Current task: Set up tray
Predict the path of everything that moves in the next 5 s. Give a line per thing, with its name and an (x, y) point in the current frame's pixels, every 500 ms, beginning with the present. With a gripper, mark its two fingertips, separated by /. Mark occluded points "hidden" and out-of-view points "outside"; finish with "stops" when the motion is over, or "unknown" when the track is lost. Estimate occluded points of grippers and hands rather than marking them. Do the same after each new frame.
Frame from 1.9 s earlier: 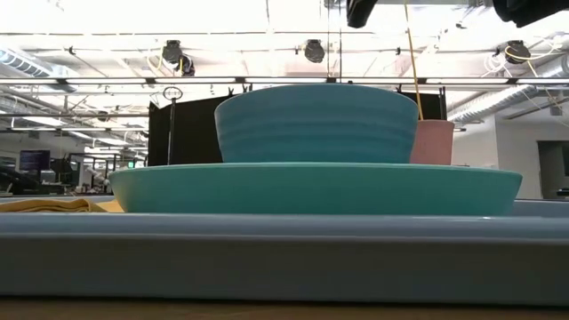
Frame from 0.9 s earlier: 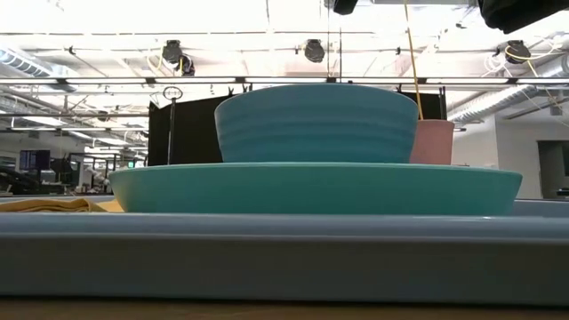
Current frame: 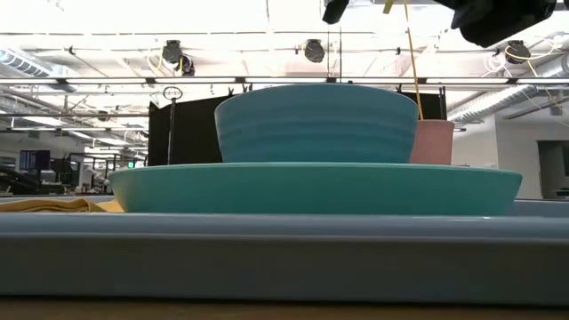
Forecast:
cream plastic knife: (389, 4) hidden hidden hidden hidden hidden hidden hidden hidden hidden (105, 2)

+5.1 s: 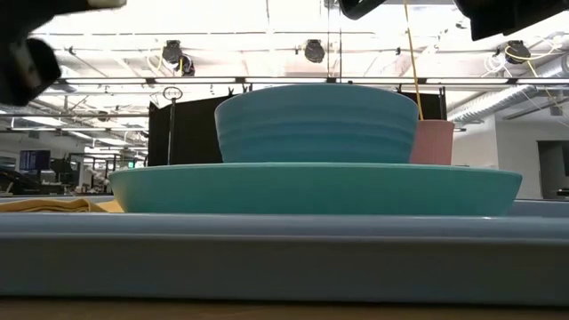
cream plastic knife: (105, 2) (85, 68) (74, 121) (70, 153) (75, 165) (92, 173) (104, 168) (116, 164) (126, 175) (127, 202) (126, 208)
teal plate: (316, 190) (316, 190) (316, 190) (318, 190) (333, 190) (353, 191) (364, 191) (374, 191) (382, 191) (384, 191) (386, 191)
blue ribbed bowl: (317, 132) (317, 132) (317, 132) (318, 132) (328, 132) (343, 133) (351, 133) (357, 133) (362, 133) stops
pink cup: (426, 158) (426, 158) (426, 158) (427, 158) (432, 158) (439, 159) (443, 159) (446, 160) stops
yellow cloth napkin: (57, 207) (57, 207) (57, 207) (58, 207) (69, 207) (81, 207) (86, 207) (91, 207) (95, 206) stops
robot's left gripper: outside (75, 81)/(74, 66) (40, 119)/(42, 105) (53, 164)/(59, 150) (64, 179)/(71, 165) (79, 189)/(88, 174) (94, 177)/(106, 156) (107, 170)/(119, 145) (115, 169)/(127, 144) (118, 169)/(129, 145) (131, 122)/(137, 96)

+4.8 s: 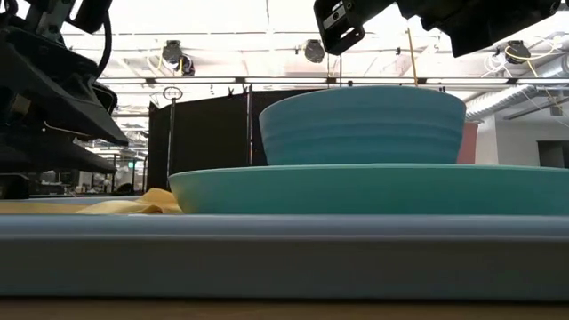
pink cup: (449, 160) (452, 160) (453, 160) (453, 160) (453, 160) (453, 160) (447, 159) (454, 158) (460, 157) stops
robot's left gripper: (117, 166)/(127, 141) outside outside outside outside outside outside outside outside outside outside
robot's right gripper: outside outside outside outside (332, 78)/(326, 84) (355, 145)/(352, 145) (353, 185)/(350, 183) (351, 188)/(348, 187) (354, 175)/(351, 174) (343, 167)/(341, 168) (350, 196)/(347, 196)

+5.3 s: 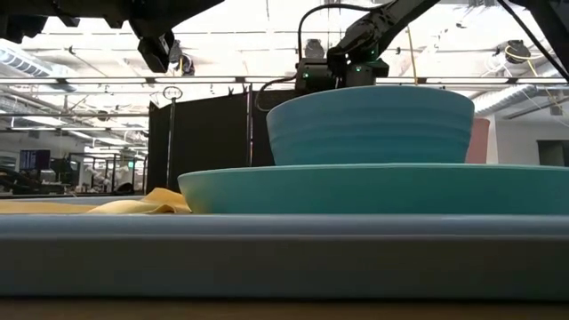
metal spoon with pink handle: hidden hidden hidden hidden hidden hidden (284, 60) (261, 43) (221, 13) hidden hidden
robot's left gripper: outside outside outside outside outside (225, 2)/outside (223, 3)/outside (222, 2)/outside outside outside (175, 1)/(185, 9)
robot's right gripper: (350, 199)/(348, 198) (351, 198)/(349, 198) (355, 208)/(353, 207) (351, 207)/(349, 206) (348, 206)/(348, 206) (337, 183)/(337, 183) (307, 63)/(307, 63) outside outside outside outside

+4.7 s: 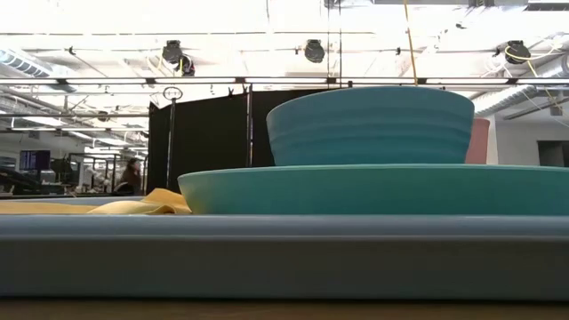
robot's left gripper: outside (185, 6)/(197, 16) outside outside outside outside outside outside outside outside outside

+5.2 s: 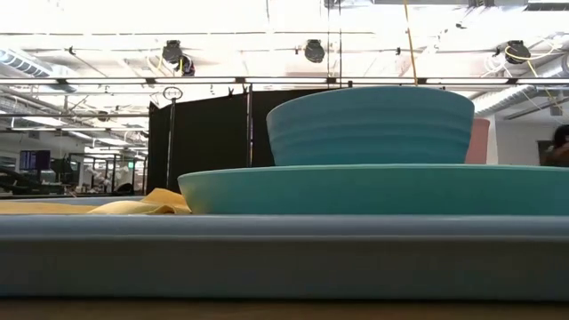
metal spoon with pink handle: hidden (185, 2) (189, 12) (176, 31) (153, 64) (160, 83) (156, 90) (108, 71) (96, 102) (87, 188) (117, 179)
robot's left gripper: outside outside (188, 29)/(188, 28) (157, 38)/(157, 36) (129, 64)/(129, 63) (135, 85)/(135, 84) (135, 86)/(135, 84) (81, 55)/(81, 54) (44, 76)/(45, 74) outside (75, 167)/(77, 165)

